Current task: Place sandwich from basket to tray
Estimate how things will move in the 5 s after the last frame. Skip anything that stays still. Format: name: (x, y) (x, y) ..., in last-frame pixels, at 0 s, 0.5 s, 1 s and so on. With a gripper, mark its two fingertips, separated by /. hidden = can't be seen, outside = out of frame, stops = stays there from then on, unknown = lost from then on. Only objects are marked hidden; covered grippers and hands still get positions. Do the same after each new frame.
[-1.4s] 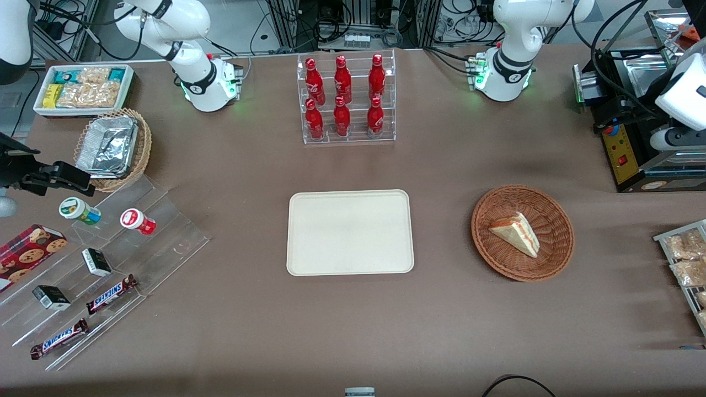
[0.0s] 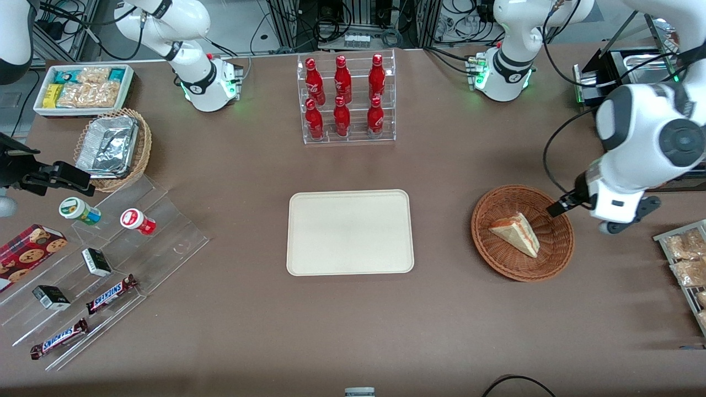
triangular sandwich: (516, 234) (516, 234) (516, 234) (516, 234) (516, 235) (520, 221) (470, 214) (408, 222) (362, 228) (355, 229) (350, 229)
gripper: (552, 211)/(580, 193) (523, 225)/(542, 202) (512, 236)/(527, 213) (504, 237)/(519, 216) (508, 233)/(514, 223) (517, 213)/(520, 208) (461, 198)/(466, 194) (387, 195)/(392, 193) (351, 207)/(356, 207) (345, 213)/(350, 213) (347, 214)/(354, 214)

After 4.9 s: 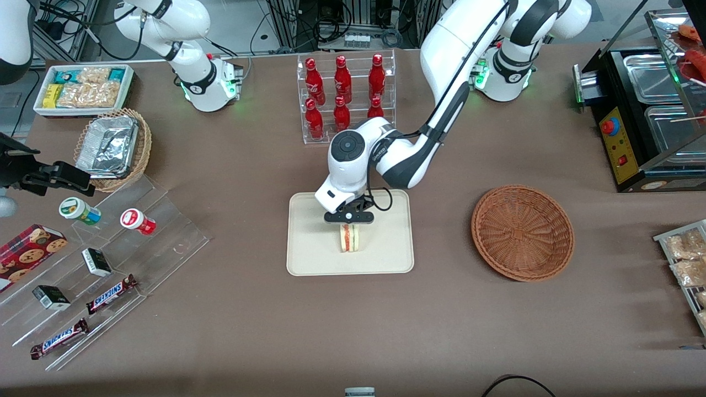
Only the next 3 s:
gripper: (348, 213)/(352, 213) (338, 215)/(360, 215) (350, 210)/(384, 204) (420, 201)/(457, 187) (500, 175)/(543, 164) (577, 151)/(624, 147) (604, 142)/(651, 141)

